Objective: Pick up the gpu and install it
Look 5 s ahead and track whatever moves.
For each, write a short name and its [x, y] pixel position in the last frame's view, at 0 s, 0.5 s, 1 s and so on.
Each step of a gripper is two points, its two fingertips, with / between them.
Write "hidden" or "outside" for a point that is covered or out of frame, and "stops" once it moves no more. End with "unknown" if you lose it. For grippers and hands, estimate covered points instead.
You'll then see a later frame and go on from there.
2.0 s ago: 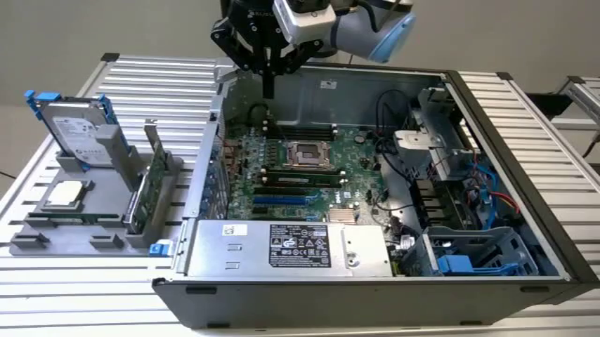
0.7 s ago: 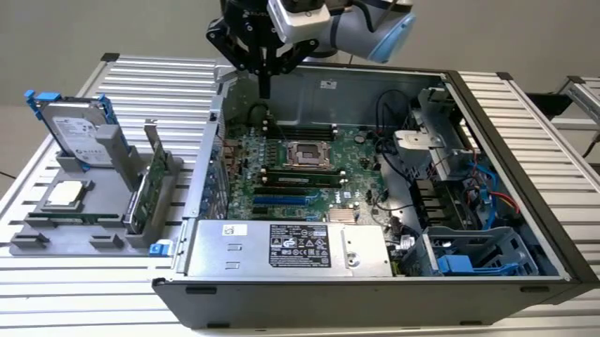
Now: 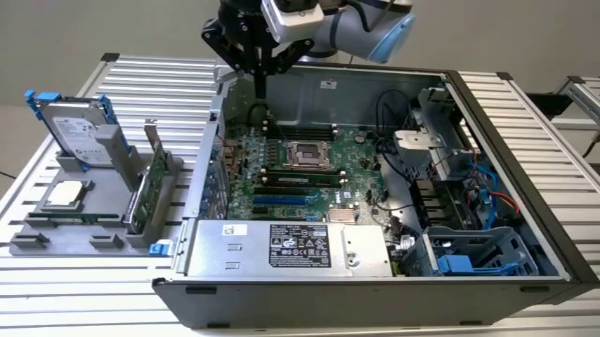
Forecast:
gripper: [260, 94]/[260, 94] [257, 94]/[257, 94] [254, 94]/[254, 94] [251, 93]/[251, 93] [247, 93]/[247, 93] [244, 93]/[244, 93] [239, 93]/[239, 93] [234, 93]/[234, 93] [230, 93]/[230, 93] [226, 92]/[226, 92] [222, 92]/[222, 92]

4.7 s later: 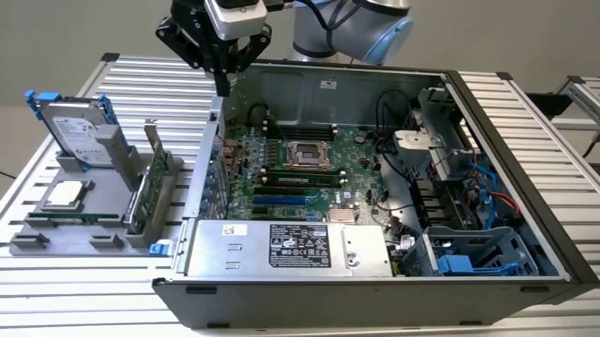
gripper: [224, 92]/[224, 92] [220, 92]/[220, 92] [215, 92]/[215, 92] [210, 92]/[210, 92] [206, 91]/[206, 91] [202, 91]/[202, 91] [198, 91]/[198, 91] [193, 91]/[193, 91] [187, 91]/[187, 91] [179, 90]/[179, 90] [172, 90]/[172, 90]

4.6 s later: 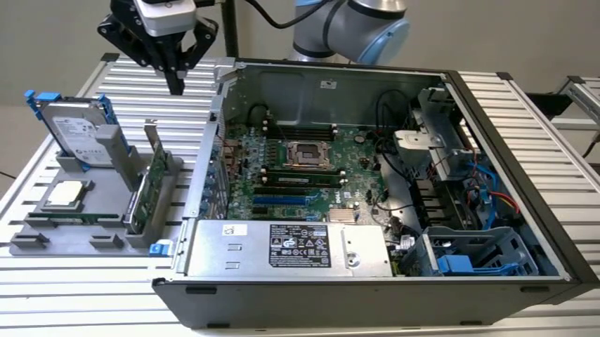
gripper: [178, 90]/[178, 90] [171, 90]/[171, 90] [164, 90]/[164, 90] [157, 90]/[157, 90] [150, 89]/[150, 89] [144, 89]/[144, 89] [137, 89]/[137, 89] [131, 89]/[131, 89] [124, 88]/[124, 88] [118, 88]/[118, 88] [112, 88]/[112, 88]

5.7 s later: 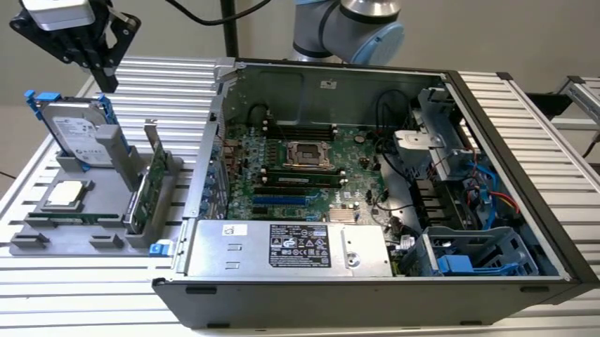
gripper: [109, 88]/[109, 88] [109, 88]/[109, 88] [108, 89]/[108, 89] [107, 91]/[107, 91] [106, 93]/[106, 93] [105, 95]/[105, 95] [103, 97]/[103, 97] [102, 100]/[102, 100] [101, 102]/[101, 102] [99, 106]/[99, 106] [96, 110]/[96, 110]

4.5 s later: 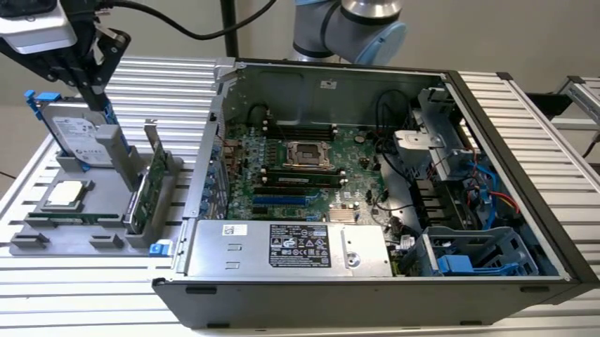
gripper: [99, 106]/[99, 106] [96, 110]/[96, 110] [93, 115]/[93, 115] [90, 120]/[90, 120] [87, 126]/[87, 126] [84, 132]/[84, 132] [81, 138]/[81, 138] [78, 143]/[78, 143] [78, 146]/[78, 146] [82, 146]/[82, 146] [85, 145]/[85, 145]

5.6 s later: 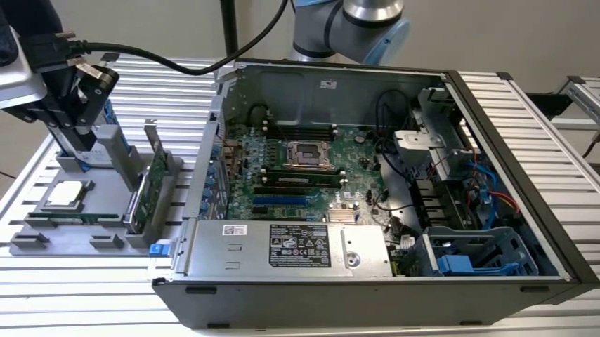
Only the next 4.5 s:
gripper: [86, 145]/[86, 145] [86, 145]/[86, 145] [121, 138]/[38, 134] [121, 138]/[38, 134] [121, 138]/[38, 134] [123, 136]/[40, 133] [125, 133]/[44, 129] [128, 130]/[48, 127] [130, 129]/[51, 126] [132, 129]/[54, 125]

